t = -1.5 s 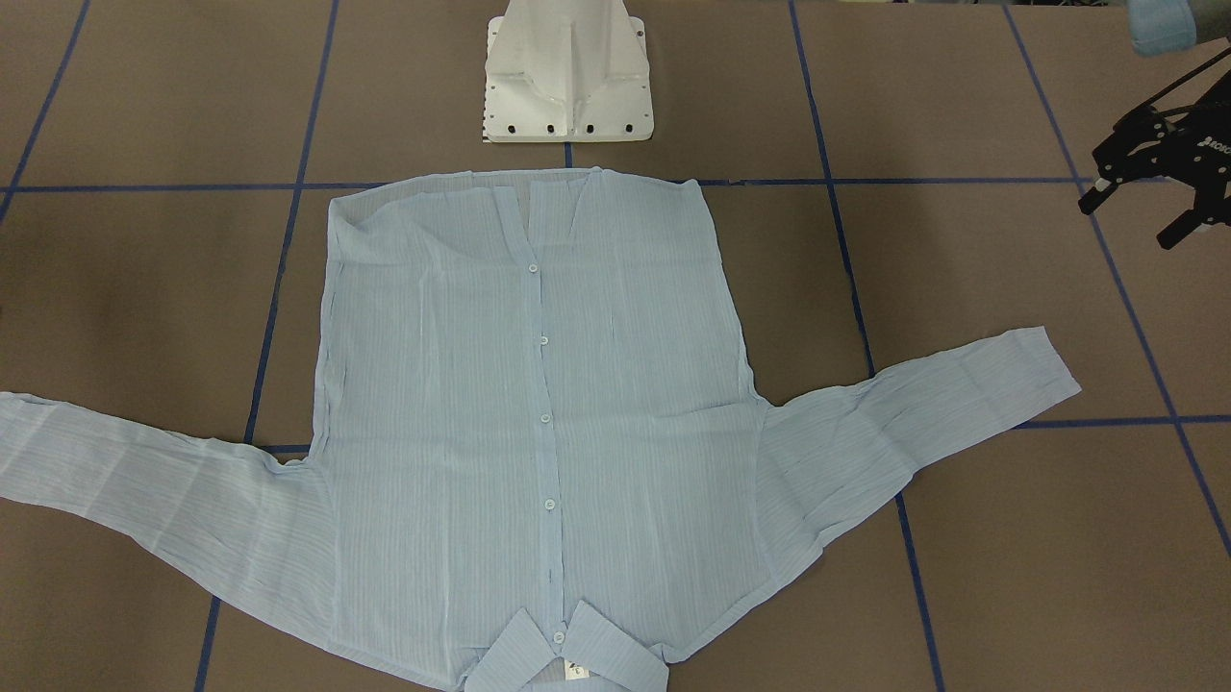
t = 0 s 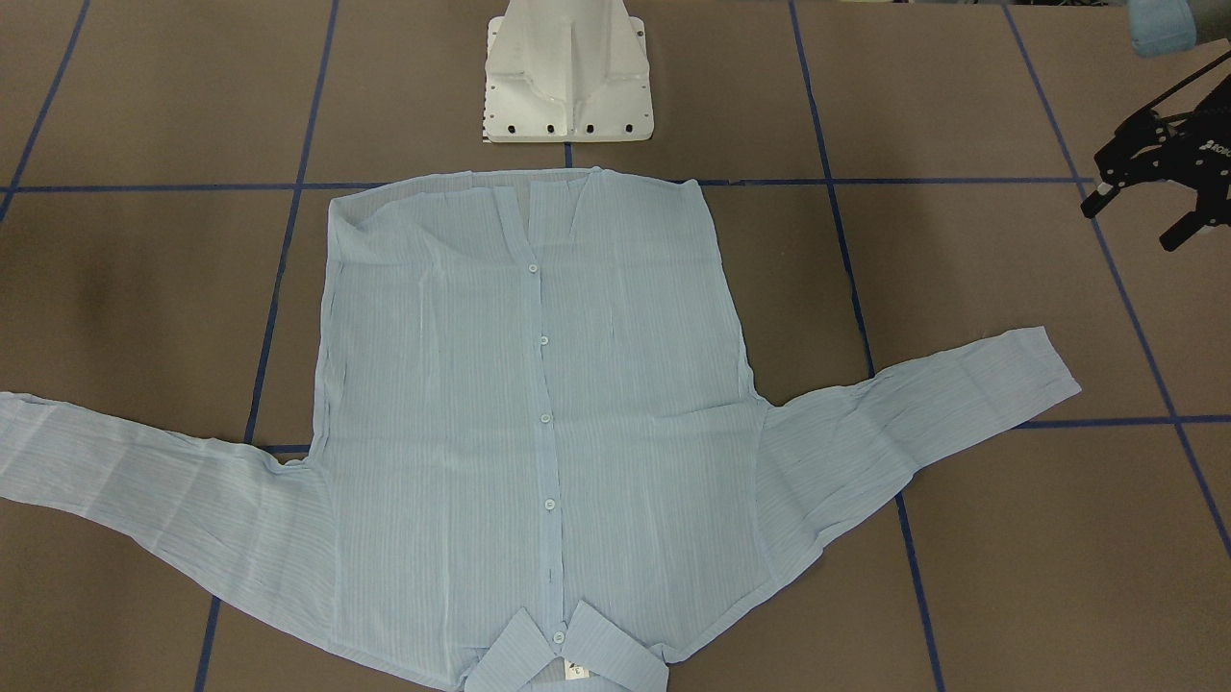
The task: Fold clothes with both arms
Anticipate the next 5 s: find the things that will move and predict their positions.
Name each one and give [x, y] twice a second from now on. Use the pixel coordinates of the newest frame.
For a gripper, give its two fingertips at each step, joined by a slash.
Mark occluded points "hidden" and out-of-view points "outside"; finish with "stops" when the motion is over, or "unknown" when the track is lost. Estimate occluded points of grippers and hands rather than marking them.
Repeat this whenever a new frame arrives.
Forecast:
light blue button-up shirt: [531, 440] [531, 440] [531, 440] [531, 440] [531, 440] [531, 440] [531, 440] [535, 440] [541, 439] [554, 436] [570, 433]
robot's left gripper: [1162, 246]/[1088, 216] [1190, 257]/[1112, 235] [1193, 258]/[1116, 239] [1190, 254]/[1114, 236] [1188, 252]/[1113, 235] stops
robot's right gripper: outside outside outside outside outside outside outside outside [15, 427]/[15, 427] [271, 385]/[271, 385] [527, 423]/[527, 423]

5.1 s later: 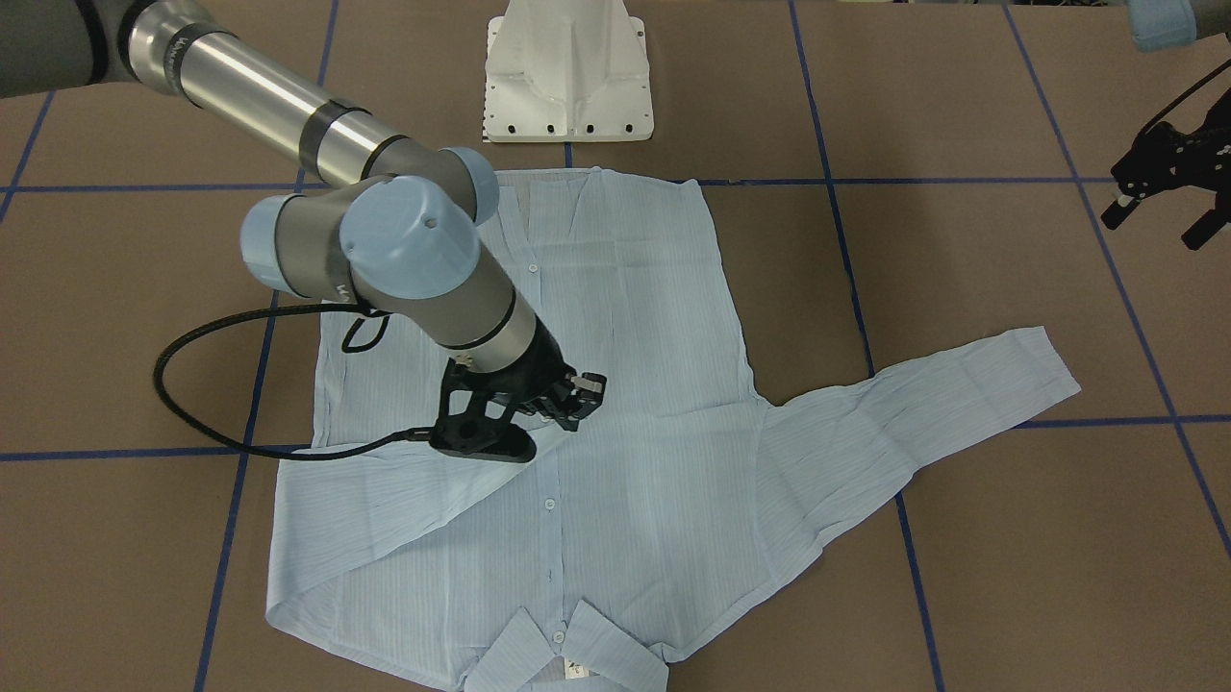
robot's left gripper: [1185, 245]/[1109, 226] [1185, 245]/[1109, 225] [1186, 260]/[1111, 242] [1157, 314]/[1086, 302] [1155, 358]/[1092, 356] [1124, 375]/[1072, 373] [1089, 374]/[1042, 370] [1073, 373]/[1041, 370] [1067, 373]/[1045, 371] [1046, 372]/[1046, 372] [961, 373]/[961, 373]
robot's right gripper: [572, 424]/[572, 424] [653, 408]/[653, 408] [681, 407]/[673, 407] [724, 397]/[661, 390] [624, 399]/[551, 388] [544, 384]/[475, 376] [526, 385]/[458, 376] [523, 387]/[455, 377] [522, 387]/[455, 377] [514, 388]/[448, 378] [448, 380]/[383, 372]

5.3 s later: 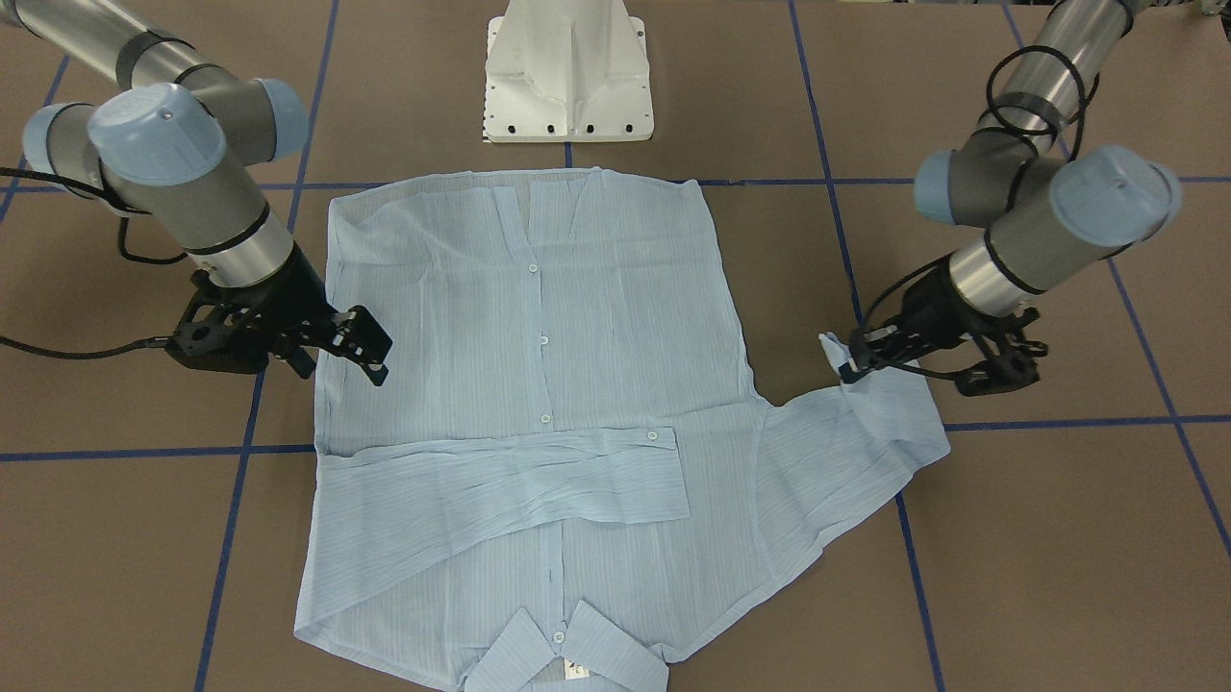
light blue button-up shirt: [569, 434] [558, 434] [546, 434] stops
robot's left gripper: [850, 378]/[850, 378] [640, 401]/[640, 401] [510, 406]/[510, 406] [449, 412]/[446, 413] [453, 407]/[402, 419] [498, 352]/[443, 361] [583, 316]/[537, 319] [592, 315]/[545, 317] [592, 314]/[547, 316] [593, 315]/[547, 317] [611, 299]/[567, 300]
robot's right gripper: [385, 381]/[318, 375] [221, 395]/[146, 393] [153, 393]/[75, 393] [132, 390]/[53, 390] [131, 388]/[52, 388] [255, 346]/[187, 340] [368, 256]/[319, 239] [352, 230]/[316, 214] [354, 225]/[321, 210] [345, 213]/[343, 212] [337, 190]/[337, 190]

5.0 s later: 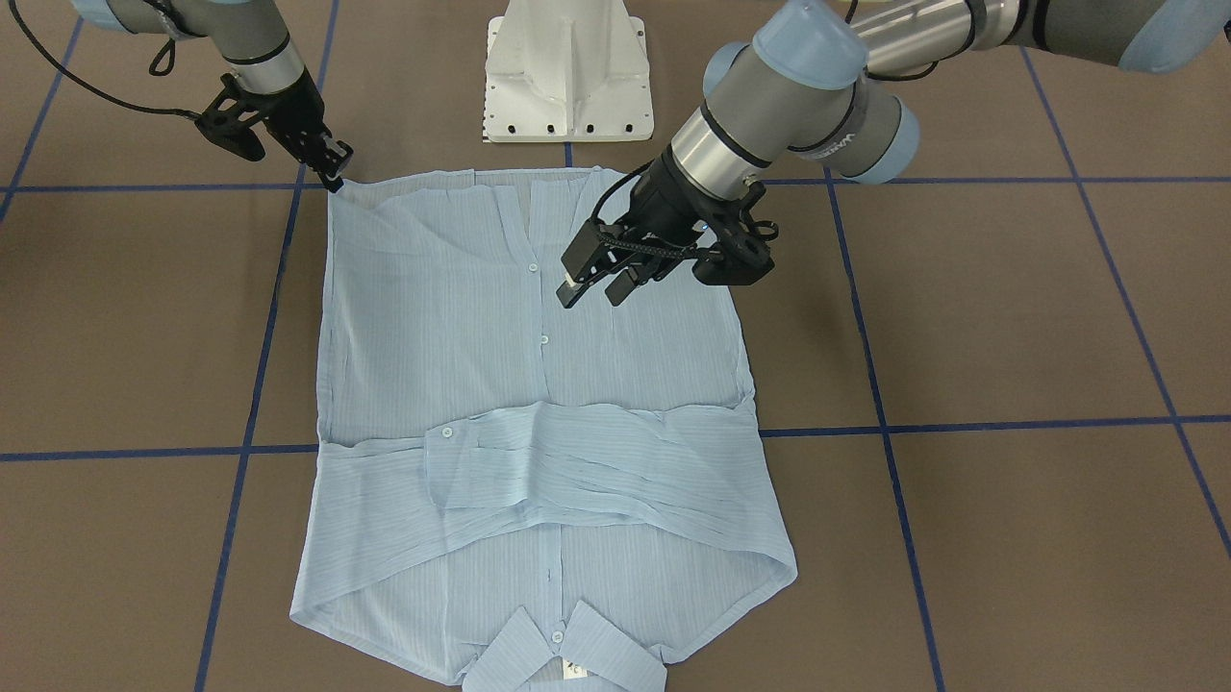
light blue button-up shirt: [539, 432] [539, 431] [539, 431] [539, 431] [539, 431] [539, 429] [539, 426] [538, 424] [537, 438] [538, 460] [541, 493]
robot's left gripper: [609, 302]/[564, 303] [659, 236]/[618, 240] [697, 191]/[660, 201] [707, 182]/[677, 192] [707, 184]/[680, 193] [704, 187]/[686, 194] [693, 188]/[692, 188] [693, 156]/[693, 156] [747, 196]/[747, 196] [779, 262]/[779, 262] [793, 391]/[793, 391]
robot's right gripper: [337, 191]/[337, 191] [330, 184]/[330, 184] [332, 183]/[332, 183] [333, 184]/[333, 184] [333, 183]/[333, 183] [333, 183]/[333, 183] [332, 182]/[332, 182] [325, 167]/[325, 167] [306, 183]/[306, 183] [264, 226]/[264, 226] [282, 357]/[282, 357]

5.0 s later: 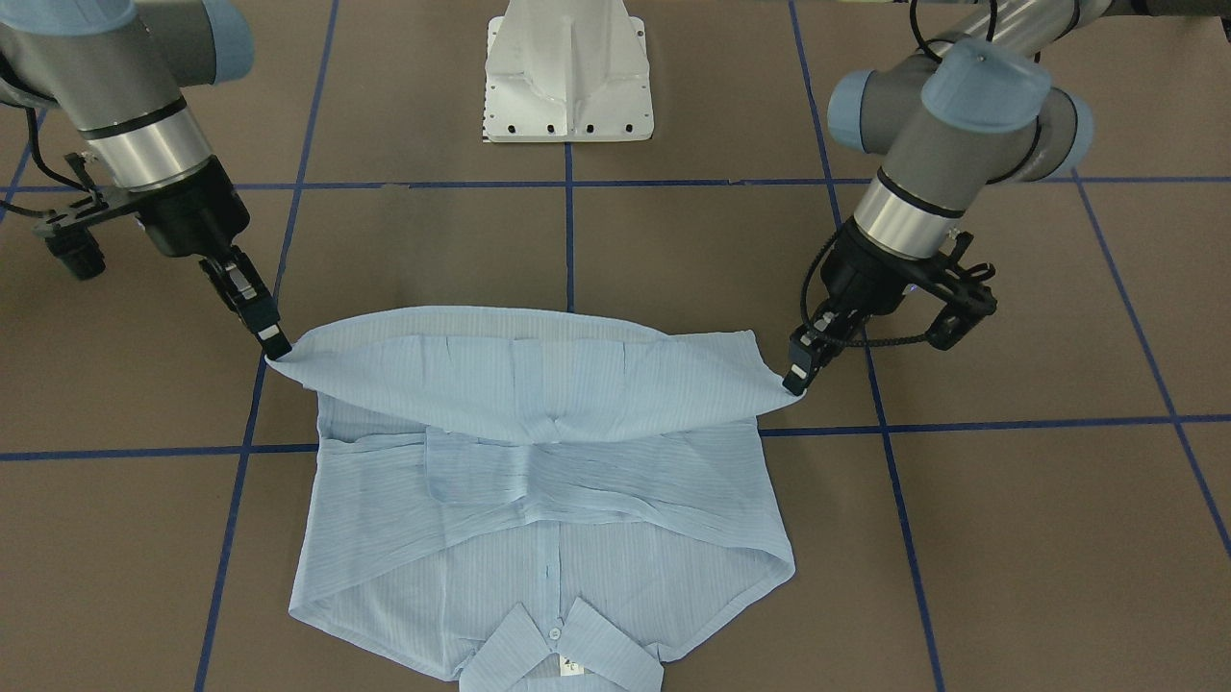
robot's left gripper: [793, 385]/[792, 385] [792, 480]/[791, 480] [795, 537]/[795, 537] [801, 547]/[801, 547] [804, 548]/[803, 549] [823, 544]/[799, 563] [827, 542]/[801, 562] [833, 538]/[808, 558] [835, 537]/[810, 557] [842, 526]/[817, 545] [839, 523]/[814, 541]
robot's right gripper: [280, 351]/[280, 351] [299, 451]/[299, 451] [298, 524]/[298, 524] [302, 566]/[302, 566] [300, 577]/[298, 574] [313, 577]/[298, 557] [322, 453]/[303, 434] [328, 409]/[305, 390] [332, 405]/[311, 387] [327, 398]/[327, 397] [314, 356]/[314, 355]

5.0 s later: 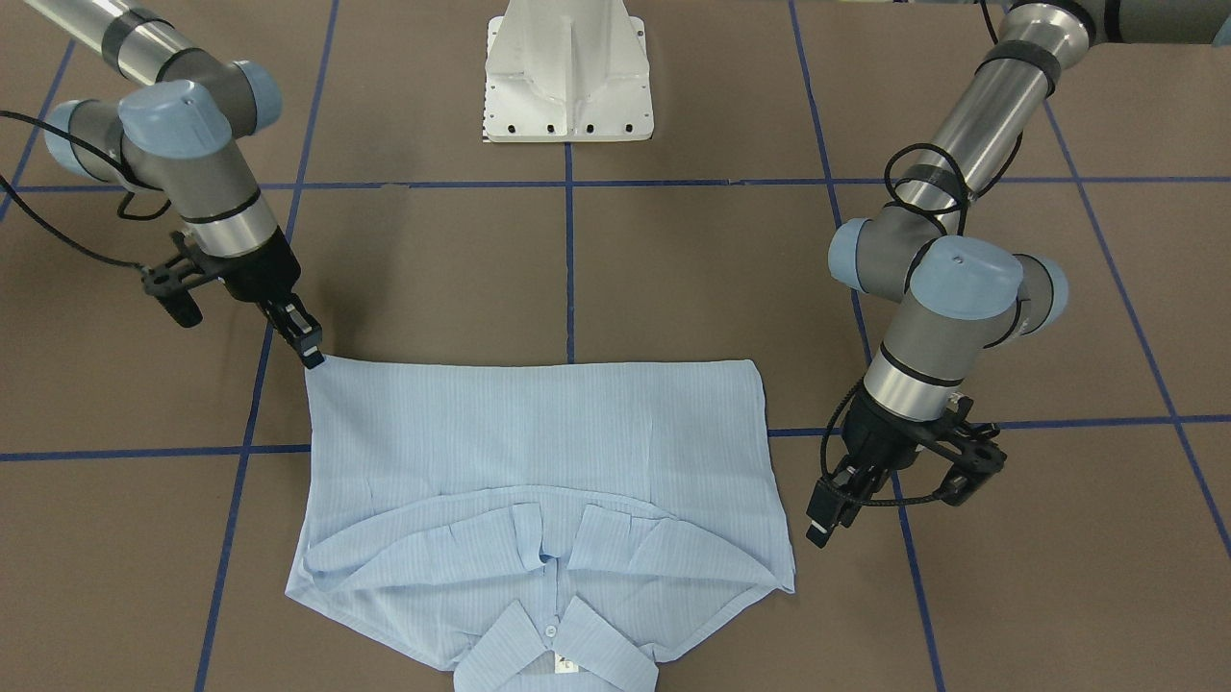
light blue button-up shirt: [537, 509] [473, 387] [441, 302] [435, 271] [435, 271] [435, 271] [435, 271] [435, 271] [442, 276] [471, 296] [490, 309]
robot's left gripper: [840, 523]/[815, 542] [832, 508]/[807, 524] [812, 459]/[788, 471] [722, 349]/[697, 360] [671, 289]/[643, 302] [648, 272]/[622, 285] [637, 275]/[613, 287] [630, 282]/[611, 292] [628, 287]/[617, 292] [639, 309]/[638, 309] [697, 430]/[697, 430]
robot's right gripper: [315, 362]/[315, 362] [329, 197]/[329, 197] [364, 45]/[362, 44] [386, 55]/[349, 26] [382, 194]/[349, 154] [355, 248]/[328, 206] [340, 271]/[317, 228] [337, 277]/[315, 236] [335, 277]/[313, 236] stops

